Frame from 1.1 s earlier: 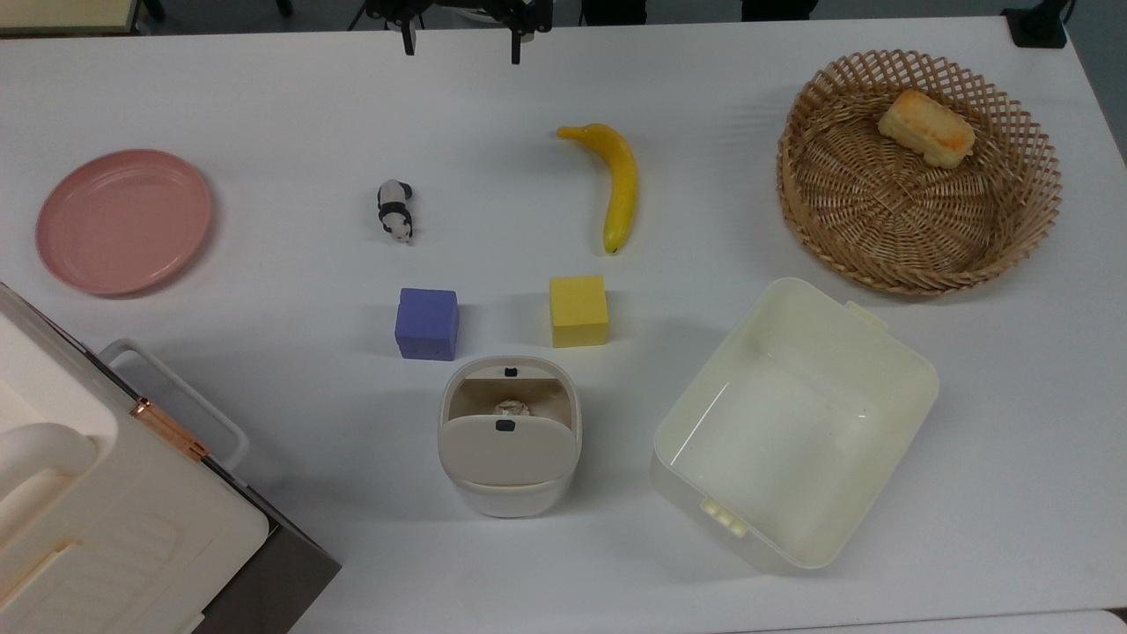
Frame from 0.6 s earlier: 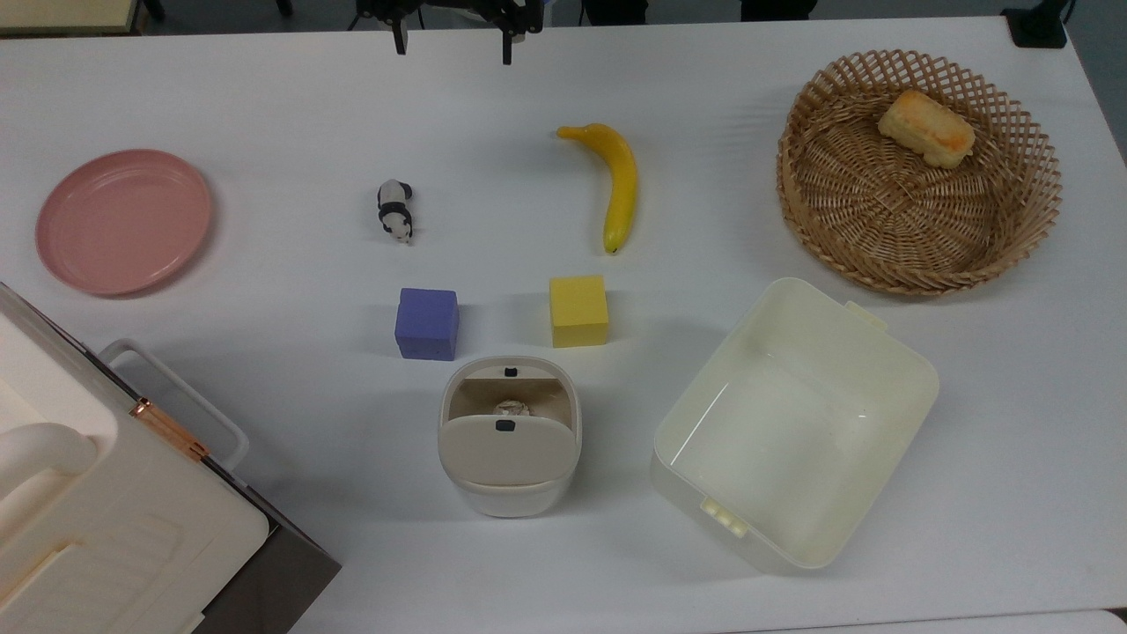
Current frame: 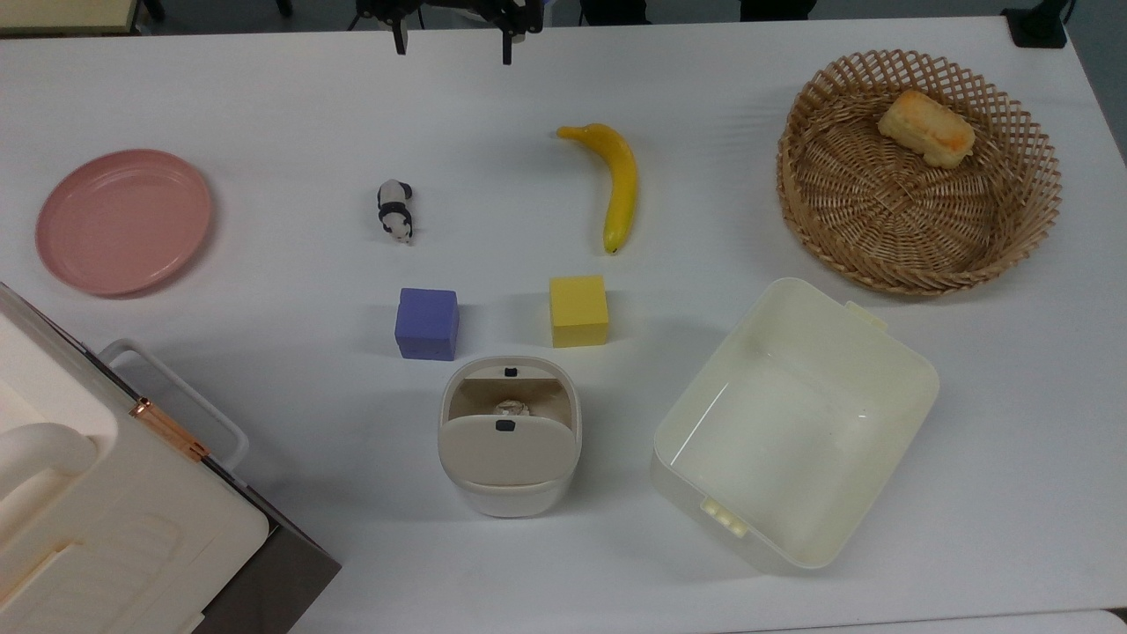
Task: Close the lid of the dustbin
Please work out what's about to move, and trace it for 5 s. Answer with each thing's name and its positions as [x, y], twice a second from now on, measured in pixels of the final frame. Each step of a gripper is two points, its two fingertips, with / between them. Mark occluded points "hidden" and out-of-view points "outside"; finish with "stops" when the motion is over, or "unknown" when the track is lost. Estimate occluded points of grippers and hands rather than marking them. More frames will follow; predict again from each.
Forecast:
gripper: [411, 52]/[506, 61] [411, 53]/[506, 62] [414, 54]/[509, 63] [416, 55]/[510, 64] [437, 66]/[489, 69] [465, 82]/[466, 82] [463, 105]/[464, 105] [460, 191]/[461, 191] [458, 319]/[459, 319] [460, 401]/[461, 401] [466, 442]/[467, 442]

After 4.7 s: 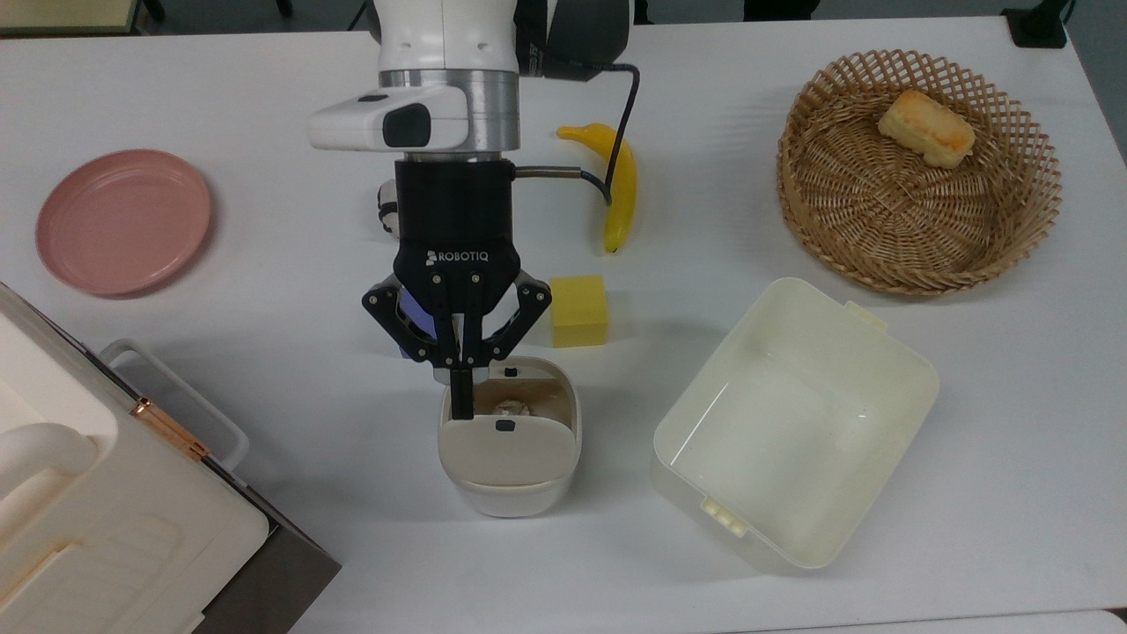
white dustbin lid: [507, 451] [507, 451] [507, 451] [507, 434] [508, 427] stops
gripper: [461, 416]/[462, 416] [470, 451]/[471, 451] [498, 447]/[499, 446] [509, 419]/[510, 419] [509, 403]/[510, 403] [523, 401]/[524, 401] [520, 398]/[521, 398] [506, 291]/[507, 291] [483, 146]/[485, 146] [471, 92]/[486, 92] [436, 88]/[521, 87]

